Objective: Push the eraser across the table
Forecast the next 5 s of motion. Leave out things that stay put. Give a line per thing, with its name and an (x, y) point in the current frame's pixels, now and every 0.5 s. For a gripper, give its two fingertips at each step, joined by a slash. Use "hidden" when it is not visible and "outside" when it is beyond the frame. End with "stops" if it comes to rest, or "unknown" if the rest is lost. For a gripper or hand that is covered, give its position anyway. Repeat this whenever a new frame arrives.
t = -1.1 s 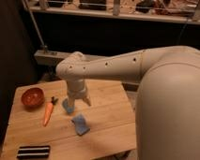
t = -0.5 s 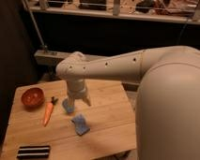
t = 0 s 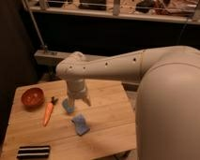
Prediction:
robot's right gripper: (71, 105)/(90, 103) (71, 105)/(90, 103) (71, 105)/(90, 103) (71, 105)/(90, 103) (71, 105)/(90, 103) (70, 105)/(89, 103) (53, 115)/(72, 107) (46, 127)/(54, 120) (41, 131)/(42, 130) (38, 138)/(39, 136) (36, 140)/(37, 139)

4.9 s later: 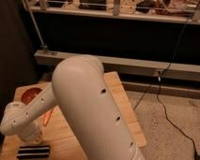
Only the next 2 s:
robot's right gripper: (37, 140)/(38, 138) (34, 143)/(34, 141) (35, 143)/(35, 142) (34, 145)/(34, 144) outside

